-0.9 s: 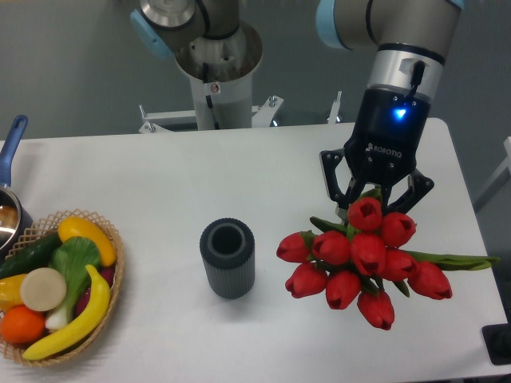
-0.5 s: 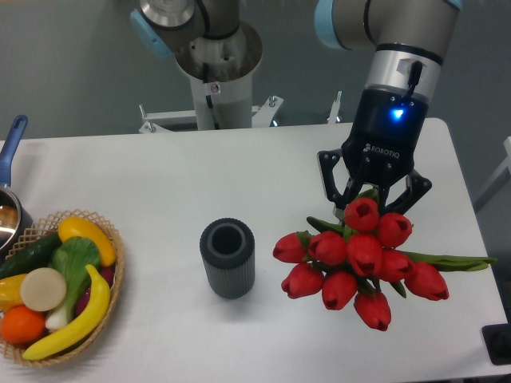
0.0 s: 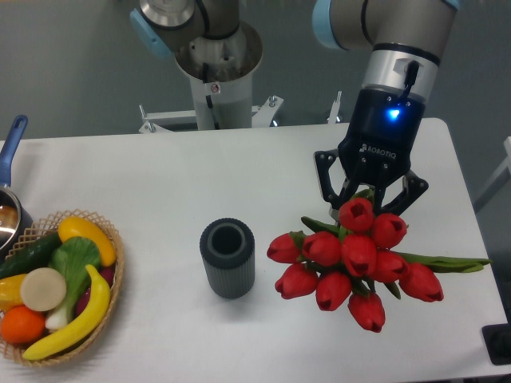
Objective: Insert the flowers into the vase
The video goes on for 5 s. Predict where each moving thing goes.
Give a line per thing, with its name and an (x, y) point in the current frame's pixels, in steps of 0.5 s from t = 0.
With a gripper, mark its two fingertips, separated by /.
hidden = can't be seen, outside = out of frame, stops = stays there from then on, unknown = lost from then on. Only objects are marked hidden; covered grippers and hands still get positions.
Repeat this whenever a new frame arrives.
red tulip bouquet: (359, 259) (325, 267) (249, 253) (224, 223) (205, 199) (207, 198) (207, 204) (208, 215) (215, 222) (223, 228) (225, 229)
gripper: (359, 246)/(335, 239) (343, 262)/(318, 254) (274, 270)/(252, 256) (226, 241)/(210, 224) (212, 223)/(198, 207) (216, 225)/(202, 208) (214, 230)/(201, 214) (212, 236)/(199, 220) (217, 242)/(204, 227) (229, 248)/(216, 233) (230, 248)/(215, 231)

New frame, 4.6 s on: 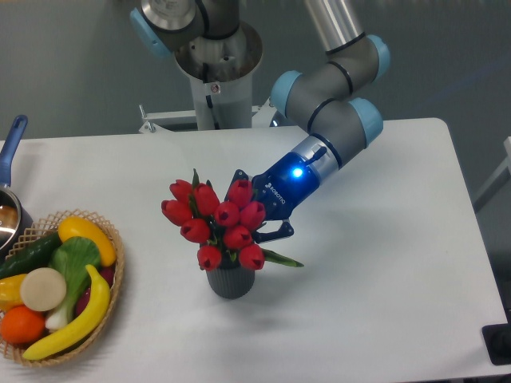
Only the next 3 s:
gripper: (228, 248)/(215, 233) (230, 248)/(215, 231) (236, 249)/(217, 228) (251, 252)/(215, 213) (250, 247)/(213, 209) (268, 247)/(230, 216) (317, 196)/(273, 178)

